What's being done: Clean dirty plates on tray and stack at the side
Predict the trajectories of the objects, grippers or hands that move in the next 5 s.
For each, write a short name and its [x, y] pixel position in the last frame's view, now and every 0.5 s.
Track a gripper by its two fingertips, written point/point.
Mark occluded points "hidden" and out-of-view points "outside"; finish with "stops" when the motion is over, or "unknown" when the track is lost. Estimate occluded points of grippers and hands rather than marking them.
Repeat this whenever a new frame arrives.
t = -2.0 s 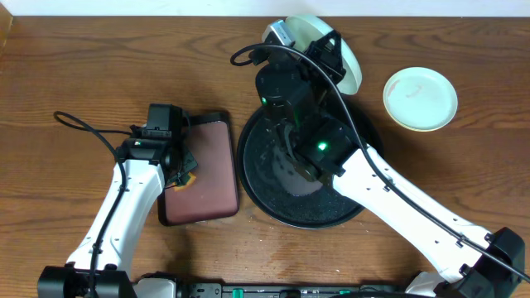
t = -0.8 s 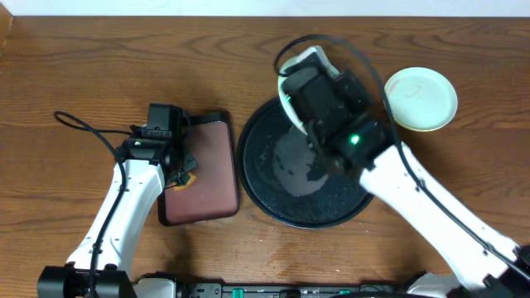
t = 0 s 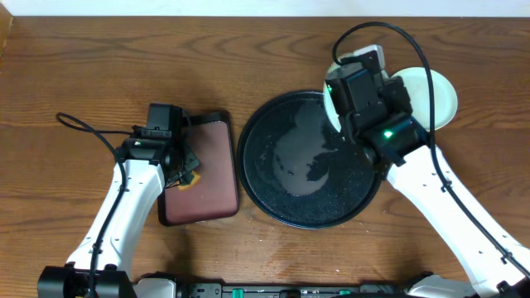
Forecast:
pale green plate: [357, 98] [445, 58] [440, 82] [420, 98] stops
robot's left gripper: [177, 167]/[178, 166] [177, 167]/[178, 166] [177, 166]/[178, 165] [177, 162]/[179, 161] [181, 169]/[190, 164] [173, 169]/[193, 156] [155, 188]/[178, 179] [150, 217]/[182, 206] stops
robot's right gripper: [389, 81]/[389, 81] [494, 74]/[494, 74] [472, 103]/[472, 103] [447, 95]/[462, 108] [360, 94]/[374, 98] [318, 112]/[343, 102] [354, 173]/[393, 156] [351, 176]/[394, 157] [351, 166]/[394, 147] [353, 167]/[396, 149] [361, 170]/[407, 152]

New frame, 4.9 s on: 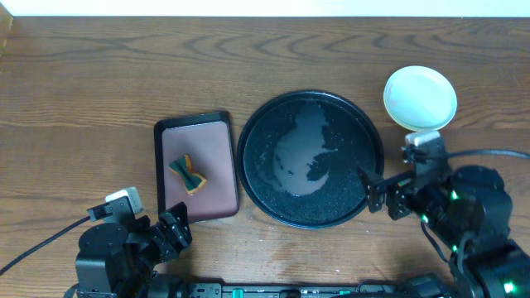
robot's left gripper: [149, 217]/[183, 205] [149, 217]/[183, 205] [149, 217]/[183, 205] [149, 217]/[183, 205] [149, 217]/[183, 205] [149, 217]/[183, 205] [149, 217]/[183, 205] [149, 215]/[183, 203] [155, 178]/[191, 178] [147, 166]/[184, 165] [146, 163]/[183, 163]
robot's right gripper: [359, 167]/[405, 150] [356, 171]/[400, 153] [365, 176]/[409, 158] [373, 176]/[416, 166] [386, 171]/[432, 168] stops

